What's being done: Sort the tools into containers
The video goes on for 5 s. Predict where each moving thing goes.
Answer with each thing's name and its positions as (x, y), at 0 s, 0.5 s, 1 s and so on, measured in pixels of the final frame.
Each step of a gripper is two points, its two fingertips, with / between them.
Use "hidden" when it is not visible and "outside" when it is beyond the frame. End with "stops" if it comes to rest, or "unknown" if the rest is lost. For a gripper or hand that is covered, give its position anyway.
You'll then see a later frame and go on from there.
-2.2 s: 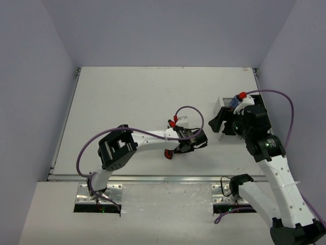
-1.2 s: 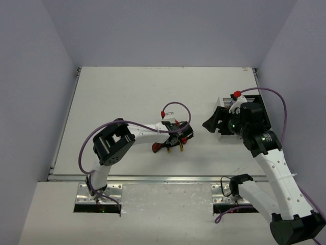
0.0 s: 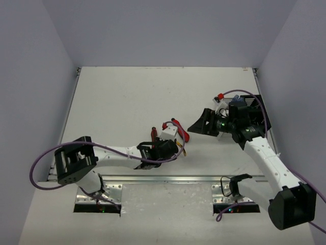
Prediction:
yellow-handled pliers: (178, 143) (177, 145) (185, 143) (220, 122) (234, 116) (235, 119) (236, 121) hidden hidden hidden (236, 122)
red and black utility knife: (155, 141) (155, 141) (155, 141) hidden (155, 141) (155, 141) (155, 141) (155, 141) (155, 141) (155, 145) (164, 147)
robot's left gripper: (168, 147)/(169, 147) (174, 143)/(174, 144) (175, 142)/(181, 147) (153, 136)/(172, 141) (130, 141)/(149, 144) (132, 143)/(151, 147) (131, 142)/(150, 146) (132, 141)/(151, 140) (149, 142)/(162, 142) (154, 143)/(158, 143) (169, 148)/(173, 149)
robot's right gripper: (188, 129)/(197, 131) (175, 137)/(182, 137) (178, 132)/(178, 132) (229, 105)/(229, 105) (250, 100)/(251, 100) (246, 103)/(247, 104) (238, 102)/(250, 111) (225, 94)/(243, 101) (202, 124)/(218, 126) (196, 130)/(208, 129) (174, 143)/(185, 142)

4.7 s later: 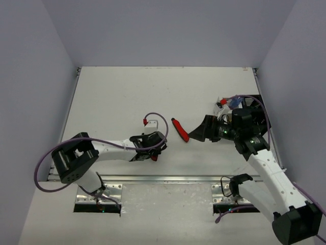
red and black utility knife: (155, 147) (173, 148) (180, 140) hidden hidden hidden hidden hidden hidden (259, 117) (259, 117)
curved red utility knife: (180, 130) (180, 130) (180, 130) (180, 130) (180, 130) (180, 130) (180, 130) (185, 130) (179, 133) (171, 139) (177, 140)
robot's left gripper: (154, 147)/(158, 147) (171, 149)/(175, 151) (168, 143)/(182, 152) (145, 137)/(163, 139) (147, 144)/(164, 148) (149, 146)/(165, 150) (165, 137)/(183, 137) (178, 136)/(192, 133) (176, 135)/(180, 134) (165, 142)/(169, 142) (175, 146)/(179, 148)
robot's right gripper: (188, 135)/(198, 135) (172, 142)/(181, 143) (175, 139)/(177, 139) (258, 100)/(260, 101) (268, 104)/(270, 105) (258, 102)/(271, 111) (238, 94)/(254, 105) (216, 126)/(231, 130) (214, 129)/(228, 132) (204, 131)/(213, 135) (178, 135)/(190, 138)

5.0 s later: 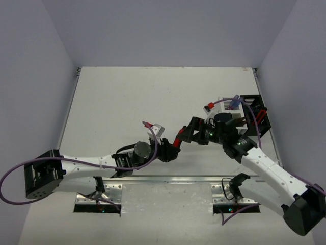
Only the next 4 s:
curved red utility knife: (178, 140) (182, 137) (233, 103) hidden hidden hidden (255, 120) (255, 120) hidden
robot's left gripper: (175, 145)/(179, 148) (171, 143)/(184, 153) (123, 123)/(141, 119) (110, 125)/(130, 124) (117, 126)/(135, 127) (118, 126)/(137, 127) (117, 126)/(136, 127) (93, 124)/(112, 118) (90, 123)/(109, 116)
robot's right gripper: (177, 136)/(189, 138) (171, 141)/(173, 141) (233, 94)/(235, 95) (261, 95)/(263, 96) (254, 102)/(257, 103) (252, 102)/(265, 105) (254, 92)/(272, 100) (222, 117)/(242, 118) (222, 139)/(241, 137)

